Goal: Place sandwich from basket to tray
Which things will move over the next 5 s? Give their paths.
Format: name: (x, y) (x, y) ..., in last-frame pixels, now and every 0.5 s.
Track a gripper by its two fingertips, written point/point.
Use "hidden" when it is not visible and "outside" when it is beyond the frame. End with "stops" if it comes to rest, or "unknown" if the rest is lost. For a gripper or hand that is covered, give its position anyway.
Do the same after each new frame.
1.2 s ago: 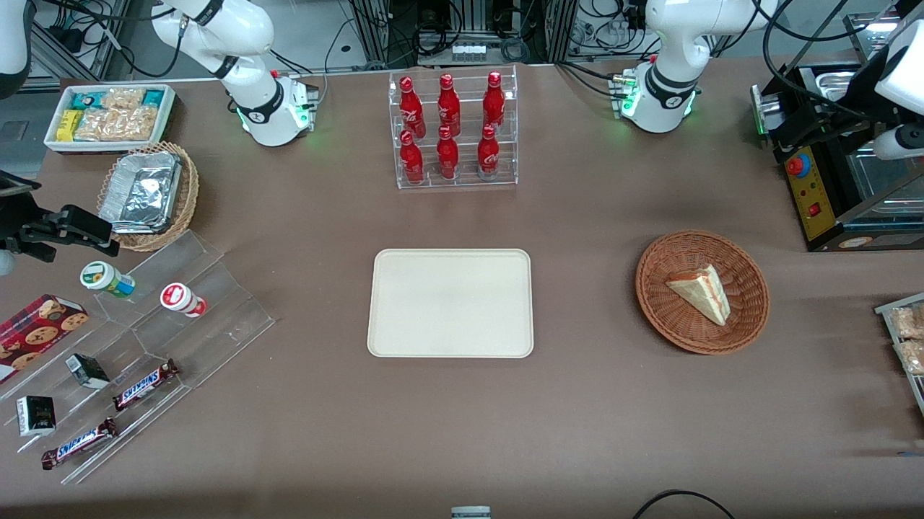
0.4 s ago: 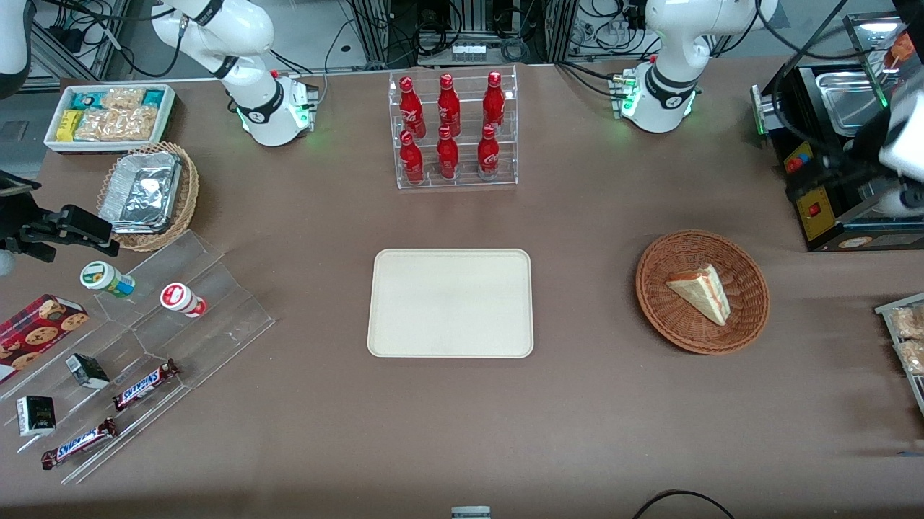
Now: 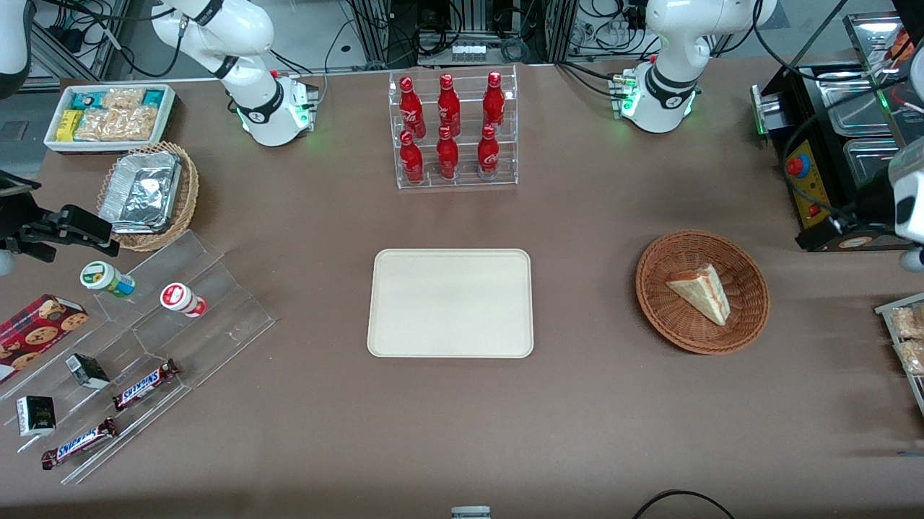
triangular sandwich: (702, 293) (702, 293) (702, 293) (702, 293) (702, 293) (702, 293) (702, 293) (695, 287) (684, 278) (606, 262) (537, 277)
gripper: (802, 243)/(849, 219) (746, 292)/(770, 260) (697, 302)/(717, 271) (702, 297)/(724, 266) (707, 303)/(728, 272) (701, 295)/(722, 264) (695, 293)/(712, 264) (699, 285)/(705, 274) (686, 260)/(692, 255) (599, 235)/(606, 231) (536, 244)/(544, 243)

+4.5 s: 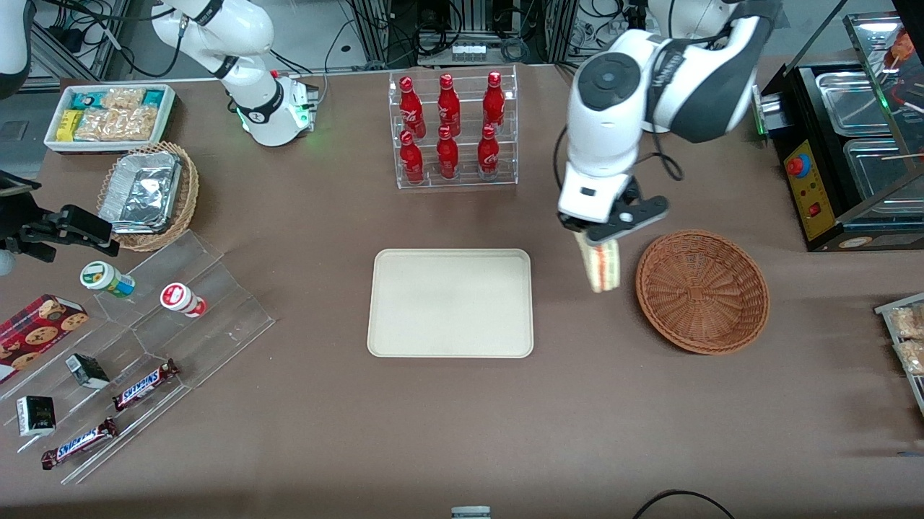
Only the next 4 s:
triangular sandwich: (599, 261) (532, 278) (507, 293) (494, 306) stops
gripper: (594, 233)/(602, 230) (530, 247)/(538, 246) (498, 279)/(504, 278) (489, 294)/(495, 293) (483, 297)/(504, 293) (516, 283)/(560, 268) (598, 275)/(647, 258) (681, 232)/(738, 221) (753, 206)/(811, 199)

